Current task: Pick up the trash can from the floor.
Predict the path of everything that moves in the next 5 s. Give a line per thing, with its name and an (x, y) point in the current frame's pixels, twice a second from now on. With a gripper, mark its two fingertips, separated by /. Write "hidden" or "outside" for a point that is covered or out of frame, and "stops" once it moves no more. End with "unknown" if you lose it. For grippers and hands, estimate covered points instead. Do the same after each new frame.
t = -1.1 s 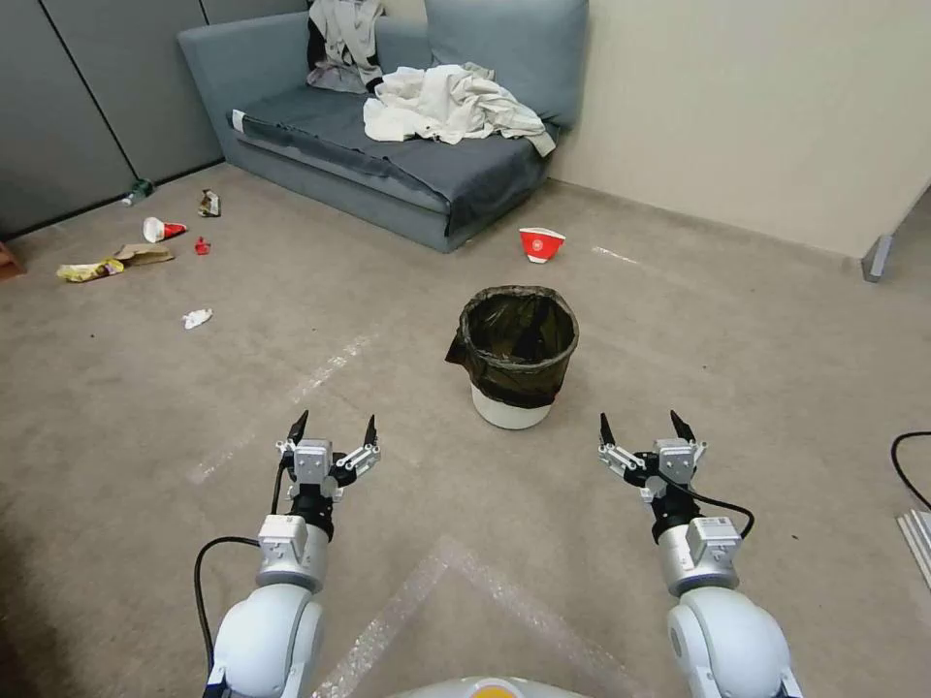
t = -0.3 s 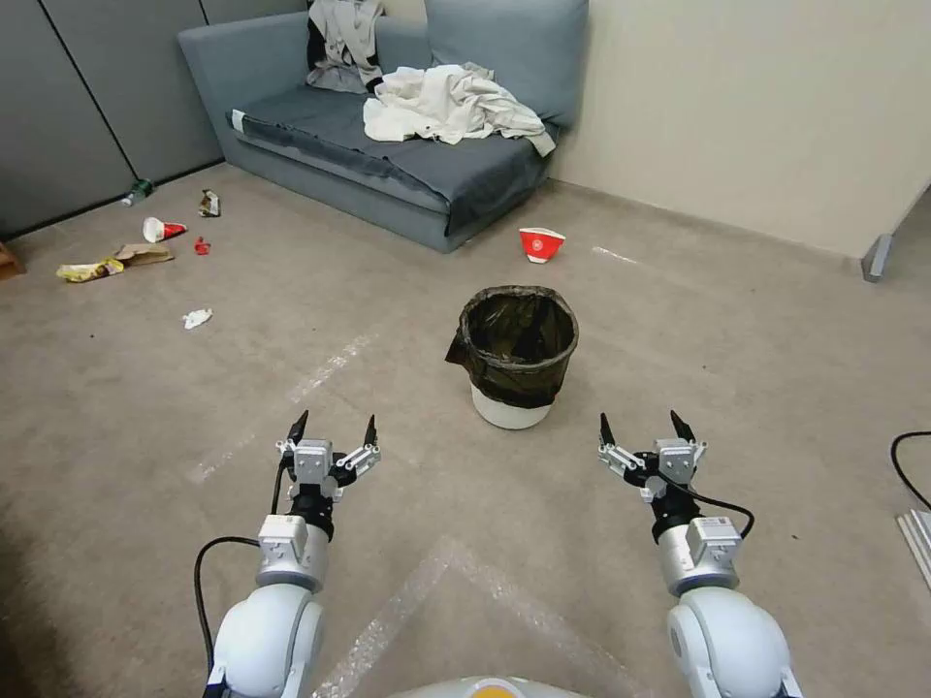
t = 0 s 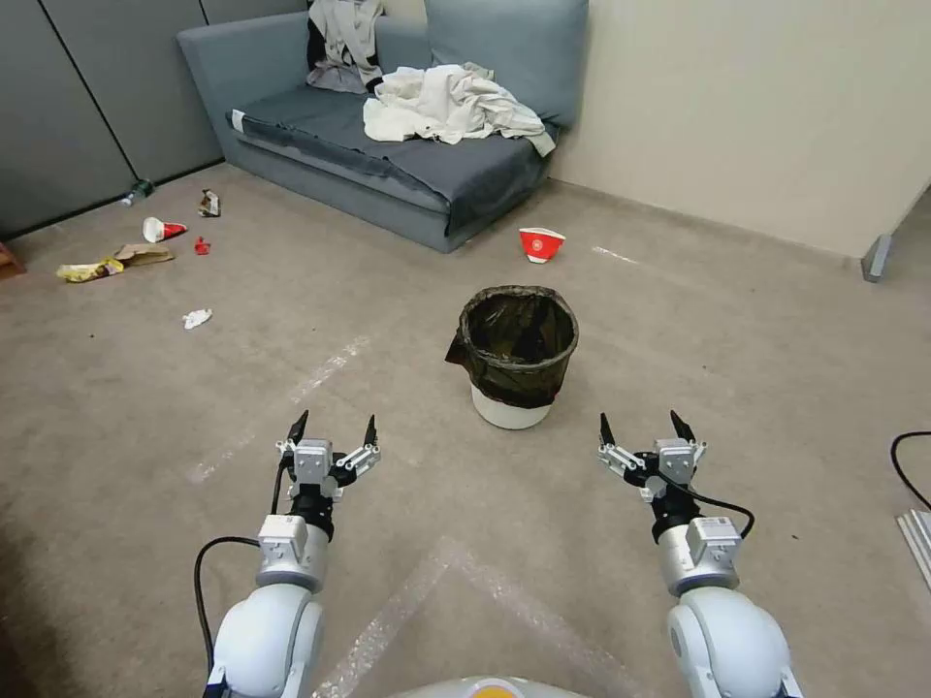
white trash can with black liner: (515, 356) (515, 356) (515, 356) (501, 356) (467, 355) (439, 359) (431, 371) (429, 400) (428, 429) (426, 458) (426, 458)
robot's left gripper: (309, 412)/(376, 415) (272, 395)/(354, 396) (244, 389)/(334, 389) (248, 388)/(337, 390) (246, 390)/(335, 390) (240, 390)/(330, 388) (238, 389)/(327, 386) (240, 388)/(328, 385) (240, 385)/(327, 383) (289, 401)/(356, 397) (330, 413)/(389, 408)
robot's right gripper: (671, 407)/(603, 410) (697, 410)/(618, 405) (710, 412)/(628, 407) (711, 412)/(630, 407) (713, 412)/(631, 407) (713, 411)/(632, 406) (713, 412)/(632, 406) (711, 412)/(630, 406) (708, 410)/(628, 403) (704, 403)/(627, 397) (707, 394)/(629, 388)

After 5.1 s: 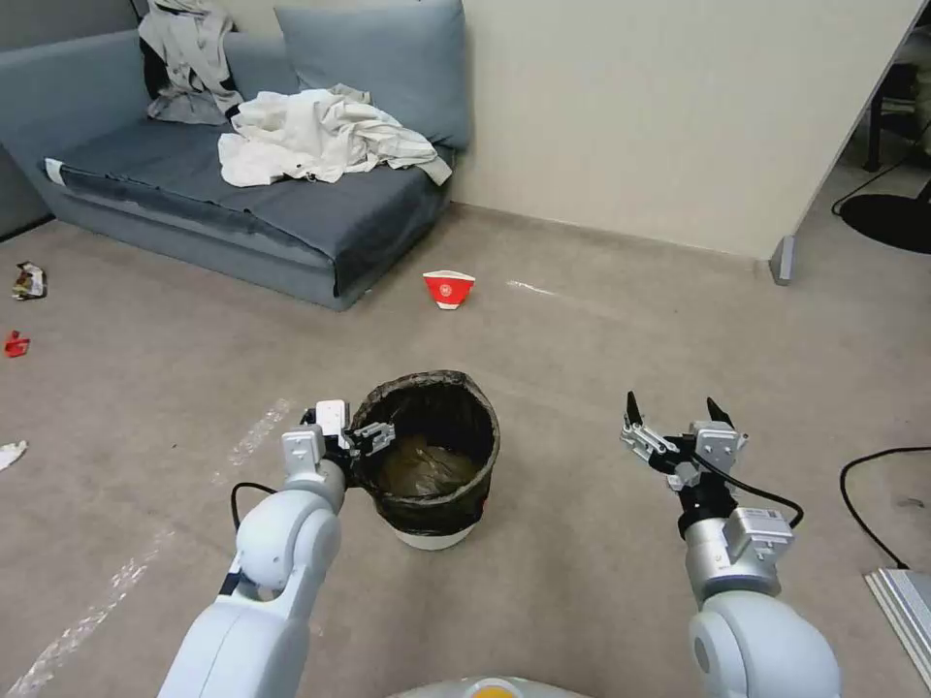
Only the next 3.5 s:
white trash can with black liner: (426, 458) (426, 458) (426, 458) (422, 459) (421, 463) (424, 456) (423, 437) (422, 419)
robot's left gripper: (331, 416)/(390, 412) (337, 423)/(395, 420) (340, 435)/(397, 432) (341, 443)/(397, 440) (350, 443)/(379, 442) (359, 438)/(365, 438) (356, 426)/(359, 426) (356, 398)/(359, 398)

